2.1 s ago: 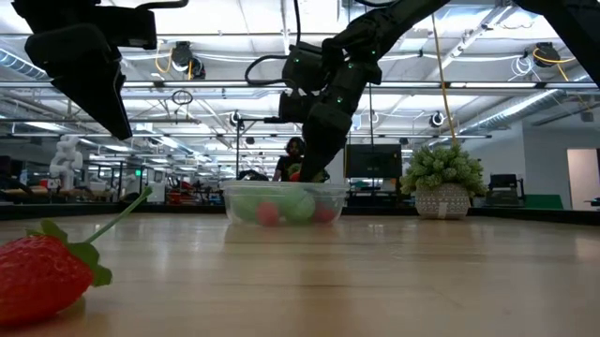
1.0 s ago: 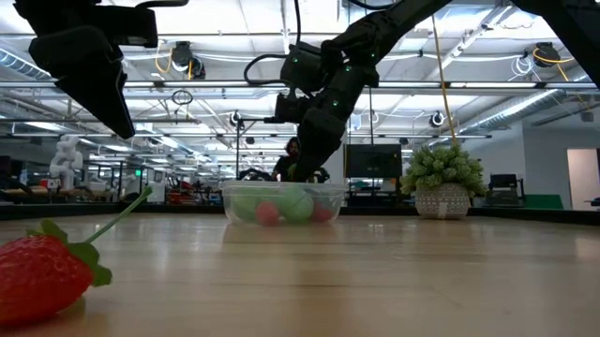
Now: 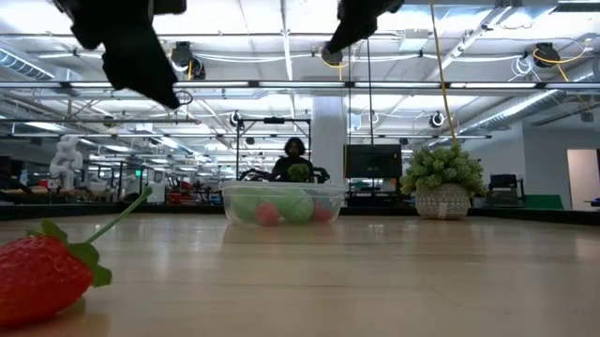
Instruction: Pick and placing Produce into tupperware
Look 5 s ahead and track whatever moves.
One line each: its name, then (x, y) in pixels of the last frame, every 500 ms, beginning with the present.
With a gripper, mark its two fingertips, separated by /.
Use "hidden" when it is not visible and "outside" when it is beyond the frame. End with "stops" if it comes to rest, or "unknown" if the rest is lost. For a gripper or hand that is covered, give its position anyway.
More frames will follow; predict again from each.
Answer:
long-stemmed red strawberry: (39, 276) (41, 280) (43, 284) (45, 288) (43, 289) (41, 289) (42, 290) (57, 287) (72, 284) (111, 275) (146, 232)
robot's left gripper: (176, 110)/(172, 89) (104, 136)/(79, 49) (7, 207)/outside (79, 231)/(34, 201) (97, 224)/(56, 184) (99, 225)/(53, 179) (73, 292)/(6, 296) (93, 287)/(43, 293) (98, 287)/(82, 289) (150, 276)/(143, 277) (140, 235)/(133, 234)
robot's right gripper: (332, 38)/(326, 51) (349, 24)/(340, 39) (348, 20)/(342, 38) (350, 15)/(343, 35) (350, 15)/(343, 35) (341, 8)/(335, 28) (340, 7)/(333, 27) outside/(326, 21) outside/(326, 21) outside/(313, 7) outside

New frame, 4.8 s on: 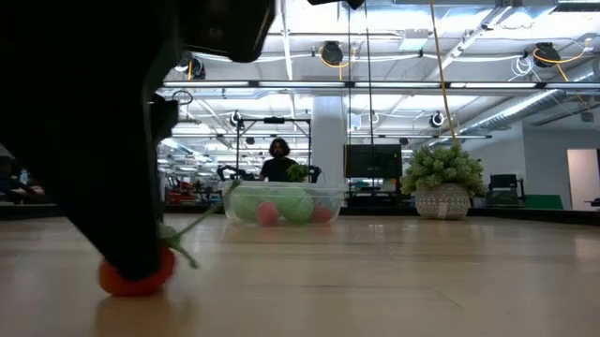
long-stemmed red strawberry: (138, 268) (157, 178) (180, 99) (218, 104) (230, 129) (242, 154) (253, 174) (256, 173) (251, 179) (247, 194) (247, 197)
robot's left gripper: (146, 270)/(138, 272) (141, 173)/(137, 168) (180, 100)/(182, 99) (221, 105)/(224, 108) (245, 150)/(248, 154) (249, 172)/(252, 174) (253, 173)/(256, 174) (258, 171)/(262, 172) (250, 175)/(254, 175) (244, 192)/(248, 193) (245, 192)/(250, 193)
robot's right gripper: outside outside outside outside outside/(368, 8) stops

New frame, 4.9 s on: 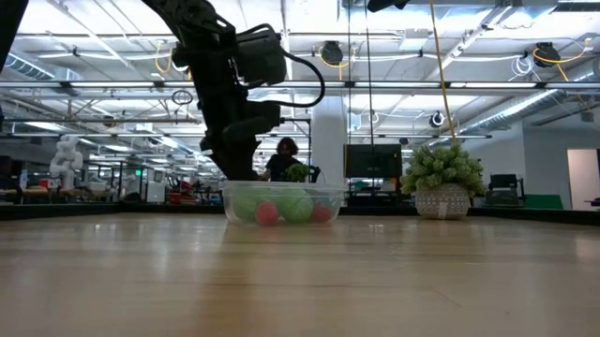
robot's left gripper: (244, 192)/(249, 193) (245, 192)/(252, 193) (248, 177)/(257, 175) (190, 101)/(199, 89) (128, 83)/(129, 65) (147, 5)/outside (115, 53)/(114, 35) (145, 86)/(145, 70) (170, 84)/(171, 72) (156, 79)/(153, 64) (164, 93)/(158, 78)
robot's right gripper: outside/(367, 7) outside/(367, 7) outside/(367, 7) outside/(367, 7) outside/(367, 6) outside outside (471, 21)/(456, 40) (440, 36)/(433, 49) outside/(477, 9) (499, 16)/(476, 35)

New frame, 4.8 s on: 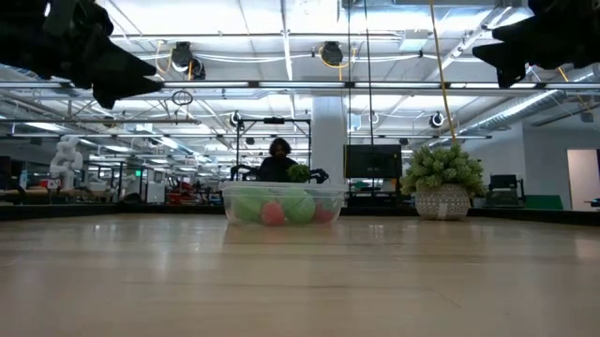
robot's left gripper: (161, 87)/(155, 72) (166, 102)/(159, 85) (164, 112)/(158, 96) (164, 111)/(160, 97) (166, 103)/(161, 88) (166, 91)/(158, 73) stops
robot's right gripper: (491, 24)/(473, 42) (478, 38)/(461, 54) (467, 51)/(454, 65) (475, 43)/(459, 58) (466, 63)/(454, 77) (466, 77)/(454, 89) stops

